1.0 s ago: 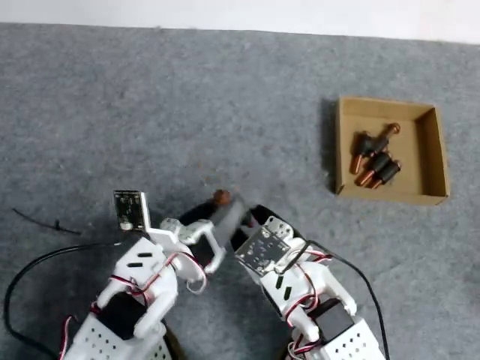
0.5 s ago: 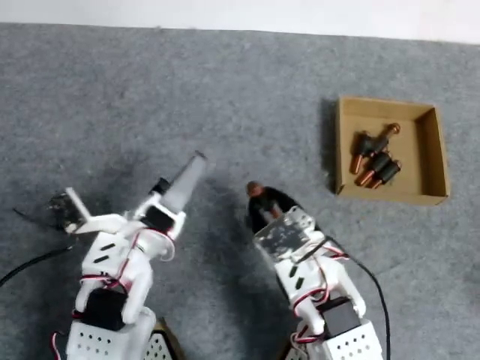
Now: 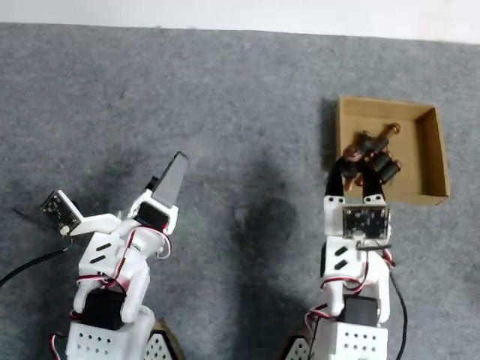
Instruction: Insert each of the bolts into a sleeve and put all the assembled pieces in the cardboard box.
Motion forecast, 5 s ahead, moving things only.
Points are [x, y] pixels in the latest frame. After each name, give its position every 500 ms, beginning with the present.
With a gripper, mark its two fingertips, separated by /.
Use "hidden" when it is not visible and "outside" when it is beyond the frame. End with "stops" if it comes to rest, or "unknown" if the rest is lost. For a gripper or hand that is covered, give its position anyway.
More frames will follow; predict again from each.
copper bolt in black sleeve: [350, 165] [382, 135] [402, 145] [404, 148] stops
copper bolt in black sleeve: [386, 174] hidden hidden hidden [397, 185] stops
left gripper: [156, 178]/[181, 153] [150, 177]/[175, 151] [141, 173]/[164, 146] [140, 172]/[163, 146] [151, 178]/[184, 159] [172, 221]/[195, 218] [180, 244]/[191, 248] [177, 247]/[185, 250] stops
right gripper: [340, 160]/[363, 160] [374, 133]/[394, 134] [390, 142]/[411, 146] [387, 144]/[414, 149] [341, 168]/[376, 169] [313, 192]/[345, 200] [304, 222]/[333, 226] [303, 254]/[330, 249] stops

